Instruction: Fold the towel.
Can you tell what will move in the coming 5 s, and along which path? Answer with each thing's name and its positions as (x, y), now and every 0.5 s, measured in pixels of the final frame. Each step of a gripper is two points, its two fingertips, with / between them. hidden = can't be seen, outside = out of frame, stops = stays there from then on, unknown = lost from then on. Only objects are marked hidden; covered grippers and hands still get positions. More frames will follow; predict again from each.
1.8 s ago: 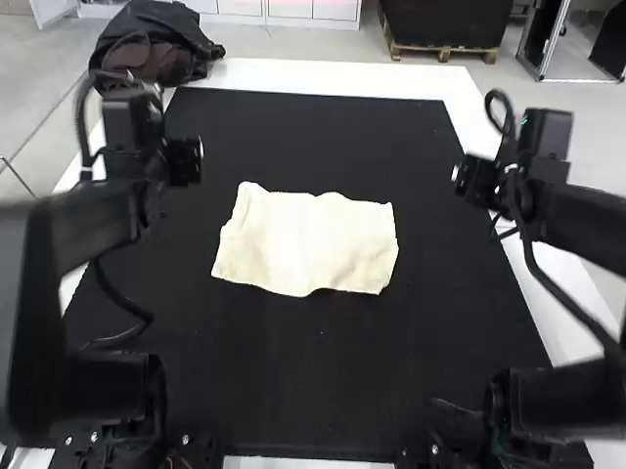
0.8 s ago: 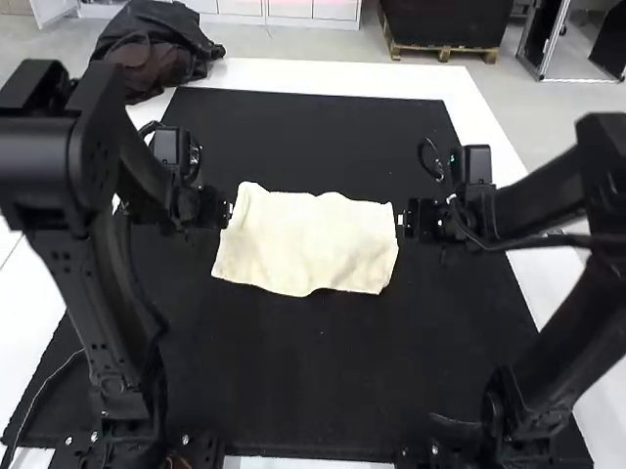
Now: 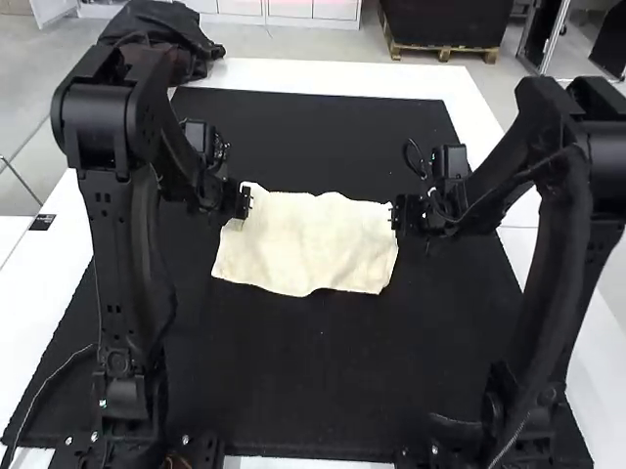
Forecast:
robot's left gripper: (218, 197)/(250, 199) (221, 195)/(252, 197) (221, 198)/(252, 200) (220, 201)/(251, 203) (228, 202)/(230, 203) (230, 200)/(230, 200) (227, 191)/(227, 191) (227, 187)/(227, 187) (220, 182)/(220, 182) (211, 189)/(211, 189) (209, 205)/(210, 205)
robot's right gripper: (392, 211)/(424, 209) (387, 217)/(418, 215) (380, 214)/(410, 212) (374, 214)/(403, 211) (388, 213)/(399, 212) (389, 210)/(389, 210) (388, 203)/(388, 203) (396, 193)/(396, 193) (397, 185)/(397, 185) (396, 190)/(396, 190) (397, 212)/(397, 212)

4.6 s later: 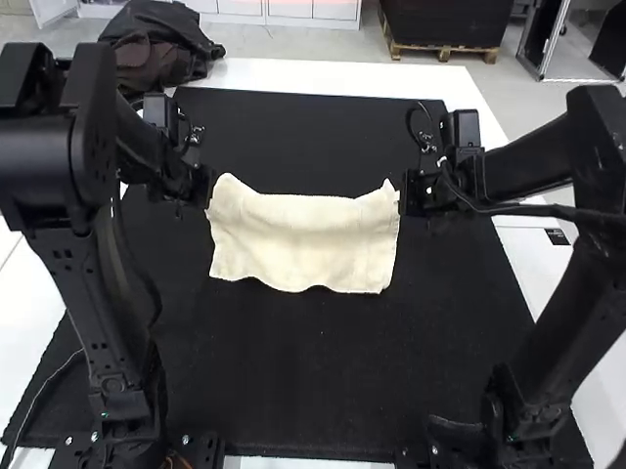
cream towel: (304, 239) (303, 249) (302, 258) (302, 263) (302, 263) (297, 262) (295, 262) (295, 262) (295, 262) (295, 262) (294, 256)
robot's left gripper: (211, 191)/(211, 191) (209, 207)/(209, 207) (209, 233)/(209, 233) (204, 251)/(208, 252) (185, 257)/(221, 263) (167, 241)/(204, 244) (163, 218)/(202, 219) stops
robot's right gripper: (397, 191)/(397, 191) (397, 218)/(397, 218) (398, 244)/(398, 244) (398, 262)/(399, 262) (386, 264)/(414, 262) (382, 257)/(412, 254) (374, 259)/(404, 256) (375, 258)/(401, 256) (384, 257)/(384, 257) (384, 248)/(384, 248) (383, 214)/(383, 214)

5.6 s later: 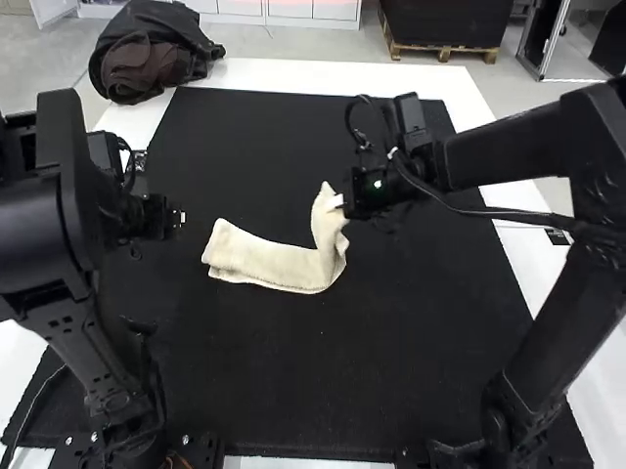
cream towel: (284, 251) (270, 253) (257, 253) (253, 253) (249, 256) (246, 260) stops
robot's left gripper: (141, 217)/(181, 213) (128, 206)/(171, 202) (119, 210)/(163, 205) (112, 211)/(157, 207) (113, 211)/(157, 207) (116, 220)/(160, 216) (115, 216)/(159, 213) (115, 216)/(159, 213) (116, 217)/(160, 213) (116, 219)/(160, 215) (111, 221)/(155, 215)
robot's right gripper: (328, 200)/(328, 200) (280, 210)/(280, 210) (249, 213)/(249, 213) (230, 209)/(230, 209) (210, 206)/(228, 202) (231, 185)/(232, 185) (256, 198)/(256, 198) (258, 228)/(258, 228) (253, 240)/(253, 240) (250, 235)/(250, 235) (251, 247)/(251, 247)

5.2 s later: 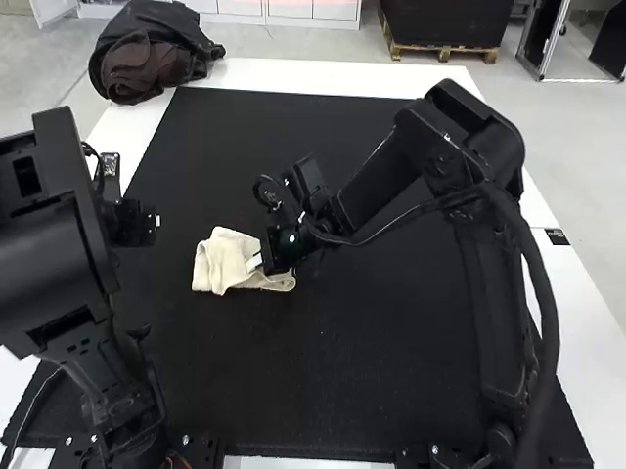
robot's left gripper: (111, 221)/(155, 215) (113, 222)/(157, 217) (112, 216)/(156, 211) (107, 198)/(153, 193) (108, 195)/(154, 190) (108, 194)/(154, 190) (107, 181)/(153, 176) (136, 104)/(181, 100) (192, 60)/(235, 56) (174, 31)/(224, 31) (143, 44)/(198, 55)
robot's right gripper: (248, 260)/(248, 260) (238, 265)/(238, 265) (237, 267)/(237, 267) (239, 199)/(239, 199) (244, 234)/(244, 234) (245, 250)/(245, 250) (250, 202)/(250, 202) (301, 50)/(301, 50) outside outside (566, 0)/(566, 0)

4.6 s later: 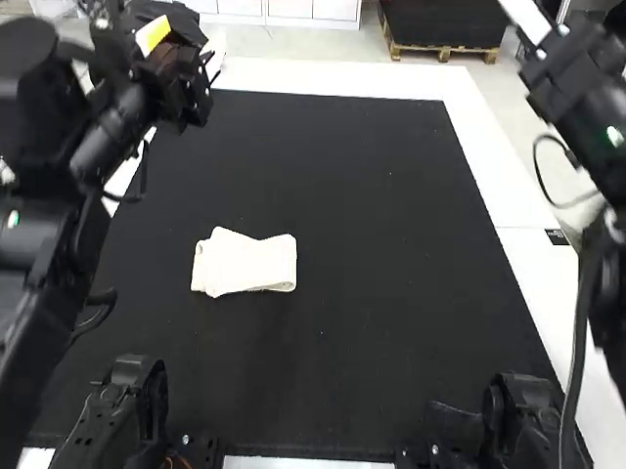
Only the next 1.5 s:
robot's left gripper: (169, 29)/(220, 32) (129, 36)/(188, 47) (105, 61)/(175, 75) (141, 151)/(196, 158)
robot's right gripper: outside outside (552, 55)/(618, 64) (496, 172)/(552, 182)

